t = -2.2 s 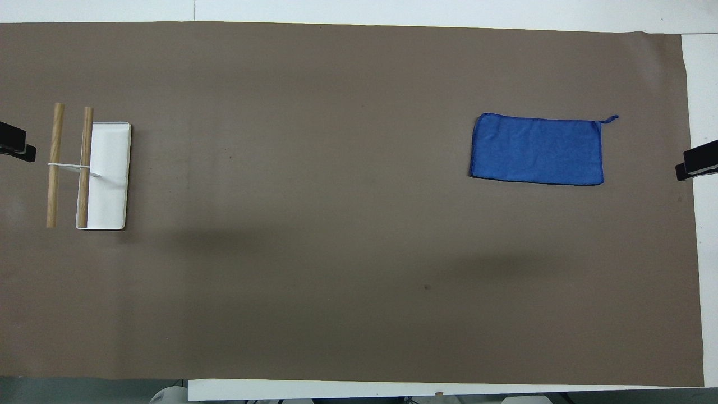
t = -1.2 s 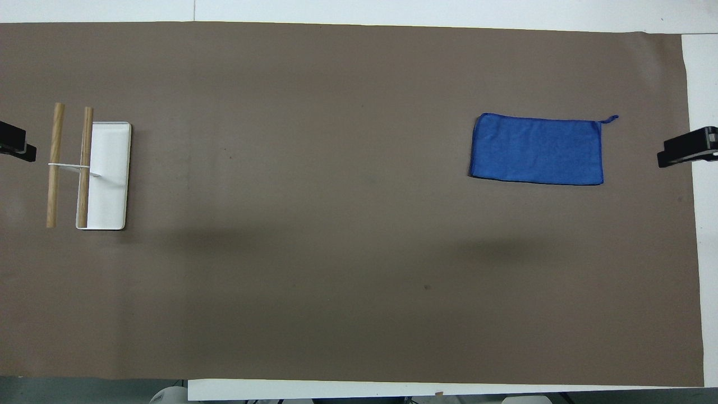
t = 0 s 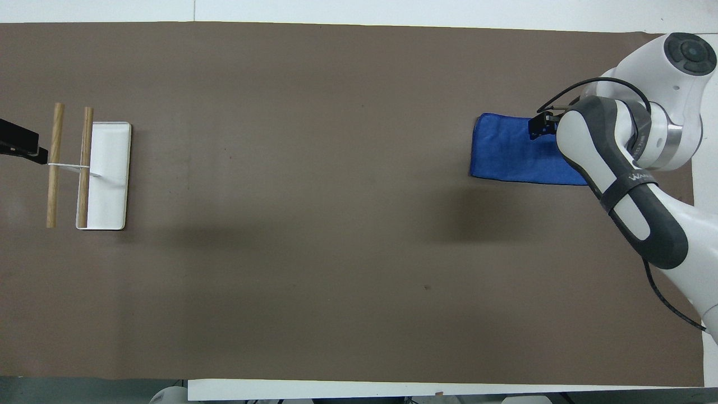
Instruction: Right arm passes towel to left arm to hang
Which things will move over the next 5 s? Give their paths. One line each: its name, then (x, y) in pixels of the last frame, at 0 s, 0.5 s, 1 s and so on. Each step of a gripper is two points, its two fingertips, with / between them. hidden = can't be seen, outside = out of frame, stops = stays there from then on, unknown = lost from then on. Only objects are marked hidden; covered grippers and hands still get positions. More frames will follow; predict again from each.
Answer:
blue towel: (537, 149) (537, 149) (537, 151) (536, 154) (514, 154) (454, 153) (372, 153) (307, 145) (299, 148) (287, 155) (288, 157)
robot's left gripper: (38, 157)/outside (48, 157)/outside (48, 157)/outside (48, 157)/outside (49, 156)/outside (90, 137)/(34, 150) (166, 104)/(137, 152) (239, 103)/(230, 156) (253, 94)/(249, 144) (268, 98)/(264, 145) (280, 124)/(277, 148)
robot's right gripper: (570, 136)/(532, 135) (561, 152)/(525, 152) (552, 154)/(528, 155) (542, 154)/(538, 155) (550, 144)/(547, 144) (455, 139)/(452, 137) (385, 131)/(384, 127) (329, 130)/(328, 126) (319, 133)/(319, 128) (305, 139)/(304, 135) (299, 141)/(298, 137)

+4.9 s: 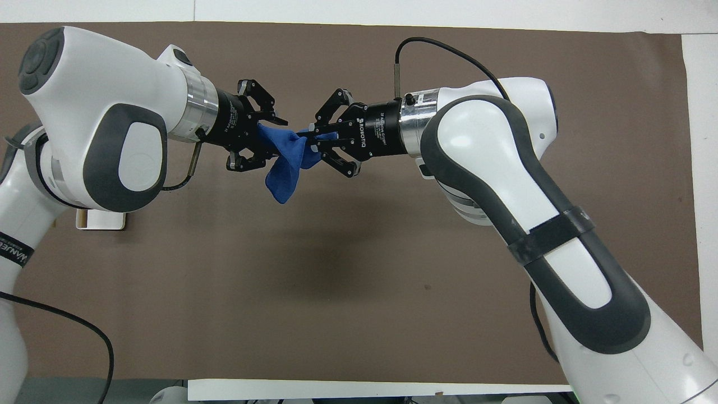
blue towel: (288, 157) (290, 155) (289, 151) (258, 148) (189, 153) (116, 163) (83, 159) (71, 156) (66, 157) stops
robot's left gripper: (280, 121)/(276, 152) (277, 136)/(277, 137) (275, 132)/(275, 133) (247, 133)/(246, 134) (172, 139)/(171, 140) (90, 151)/(89, 152) (51, 137)/(50, 138) (24, 132)/(23, 133) (12, 133)/(11, 133) (9, 139)/(4, 142) (18, 130)/outside
robot's right gripper: (300, 141)/(299, 137) (299, 141)/(298, 136) (319, 158)/(309, 126) (451, 148)/(412, 123) (625, 142)/(569, 135) outside/(650, 152) outside/(693, 161) outside/(692, 165) outside/(692, 166) outside/(684, 172) outside/(682, 173)

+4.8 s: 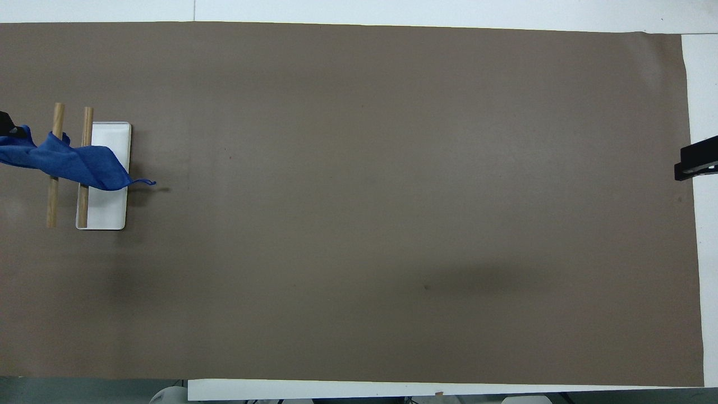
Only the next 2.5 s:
robot's left gripper: (17, 133)/outside (13, 126)/outside (19, 115)/outside (87, 119)/(37, 118) (80, 128)/(24, 130) (77, 130)/(22, 132)

